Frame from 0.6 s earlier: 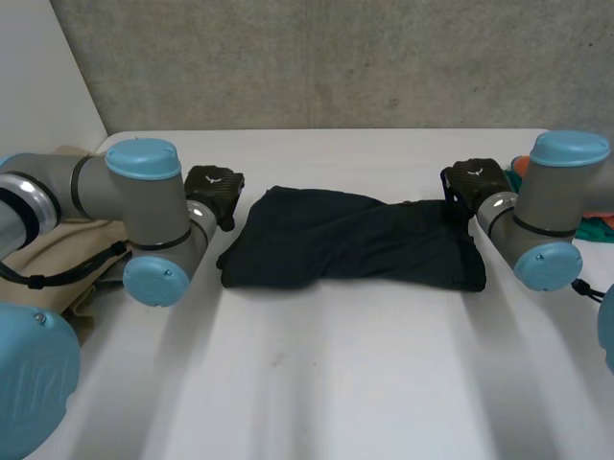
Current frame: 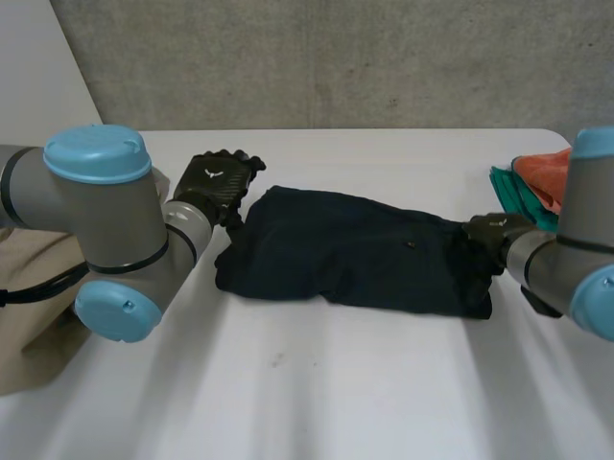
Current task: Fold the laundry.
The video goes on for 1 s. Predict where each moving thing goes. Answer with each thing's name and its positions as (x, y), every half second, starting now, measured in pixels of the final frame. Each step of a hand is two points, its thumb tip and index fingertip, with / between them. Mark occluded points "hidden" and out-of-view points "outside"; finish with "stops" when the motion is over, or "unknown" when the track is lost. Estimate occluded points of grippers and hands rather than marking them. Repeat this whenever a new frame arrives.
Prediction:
left robot hand: (237, 240)/(263, 167) (244, 253)/(267, 178) (217, 239)/(231, 151)
right robot hand: (471, 260)/(465, 241) (485, 271)/(480, 252) (353, 229)/(349, 204)

